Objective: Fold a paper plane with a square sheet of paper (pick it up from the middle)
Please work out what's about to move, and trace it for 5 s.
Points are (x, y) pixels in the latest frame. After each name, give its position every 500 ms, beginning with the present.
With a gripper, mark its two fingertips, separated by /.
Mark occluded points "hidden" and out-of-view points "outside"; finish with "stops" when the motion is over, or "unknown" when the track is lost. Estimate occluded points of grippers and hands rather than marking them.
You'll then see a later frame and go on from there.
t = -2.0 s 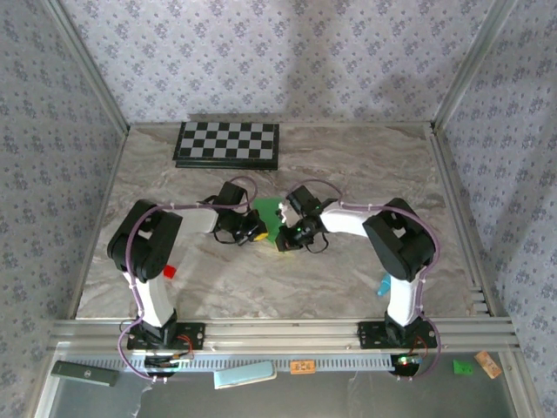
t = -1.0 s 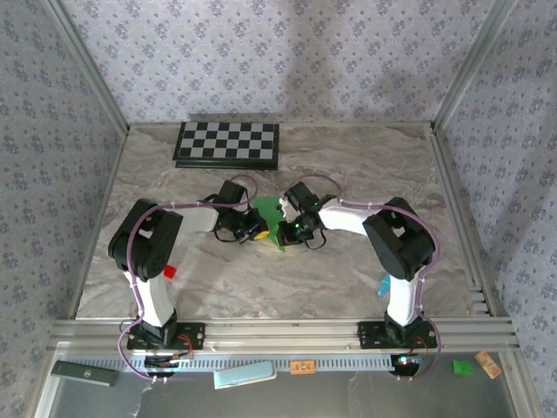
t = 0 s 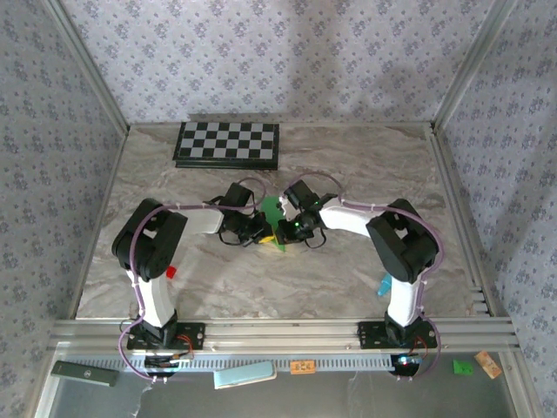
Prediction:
robot's left gripper: (272, 237)/(272, 237) (272, 237)/(273, 236) (268, 233)/(269, 232) (253, 223)/(254, 223) (240, 206)/(247, 202) (247, 221)/(256, 212) (254, 226)/(258, 222) (258, 224)/(261, 220) (261, 221)/(264, 217) (265, 220)/(267, 217) (265, 219)/(266, 218)
robot's right gripper: (279, 241)/(282, 241) (279, 245)/(281, 245) (281, 246)/(282, 246) (282, 245)/(283, 245) (281, 233)/(286, 233) (278, 224)/(283, 224) (282, 223)/(287, 223) (284, 222)/(288, 223) (284, 221)/(288, 221) (284, 221)/(288, 221) (285, 214)/(292, 214)

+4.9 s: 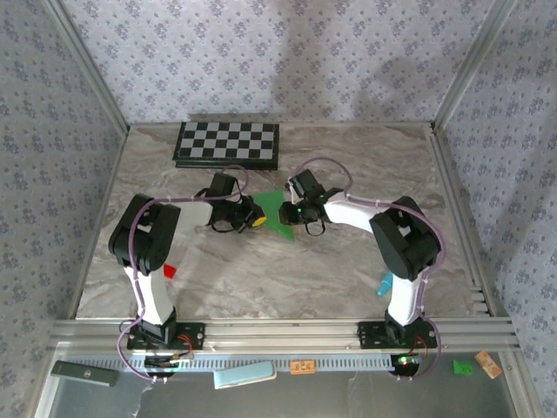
robot's left gripper: (265, 219)/(266, 218) (269, 216)/(269, 215) (269, 219)/(270, 218) (270, 217)/(270, 217) (270, 218)/(271, 216) (253, 206)/(258, 199) (258, 222)/(260, 219) stops
robot's right gripper: (283, 217)/(290, 217) (288, 223)/(301, 218) (283, 229)/(294, 221) (282, 231)/(291, 224) (284, 232)/(289, 227) stops

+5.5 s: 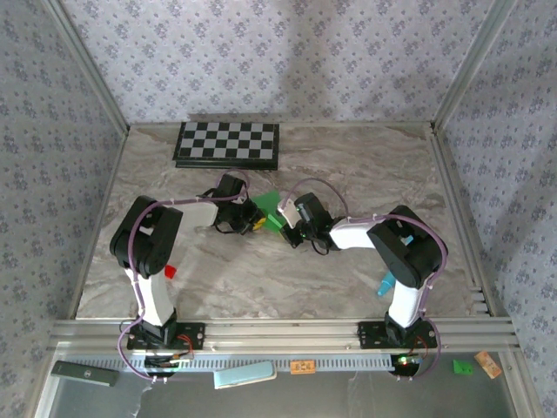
robot's left gripper: (262, 223)/(264, 220) (264, 218)/(268, 213) (266, 218)/(269, 214) (267, 222)/(271, 217) (266, 224)/(272, 218) (265, 221)/(271, 215) (270, 211)/(273, 208) (277, 214)/(279, 211) (280, 213)/(282, 211) (280, 212)/(282, 210) (271, 209)/(273, 207)

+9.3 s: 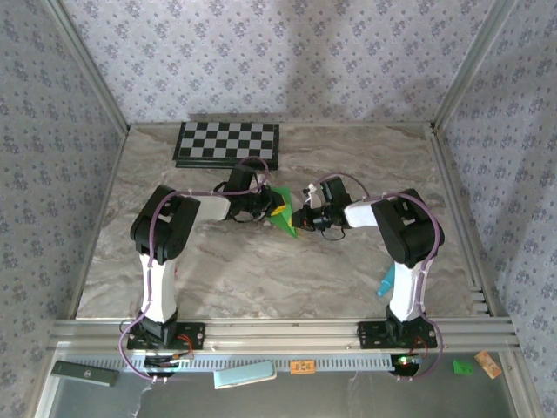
robot's right gripper: (291, 224)/(291, 224) (291, 224)/(291, 224) (291, 224)/(292, 224) (290, 223)/(292, 224) (296, 222)/(299, 224) (298, 220)/(303, 222) (294, 224)/(298, 225) (292, 228)/(296, 229) stops

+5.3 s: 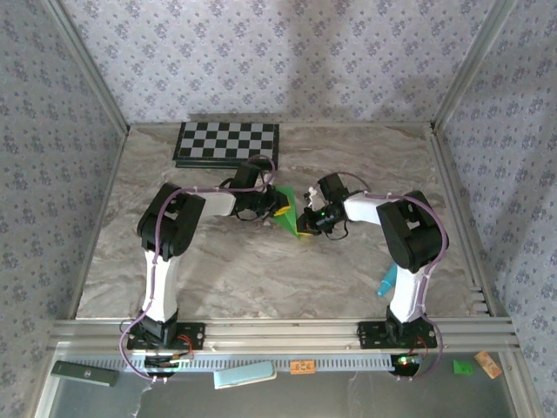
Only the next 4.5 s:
green paper sheet: (285, 209) (285, 209) (287, 208) (287, 208) (287, 208) (287, 208) (286, 216) (288, 219) stops
robot's right gripper: (297, 231)/(298, 231) (297, 230)/(301, 231) (299, 226)/(302, 226) (293, 227)/(294, 227) (296, 228)/(297, 228) (296, 229)/(298, 229) (298, 236)/(299, 236) (301, 239)/(302, 239) (304, 242)/(304, 242) (307, 247)/(308, 247)

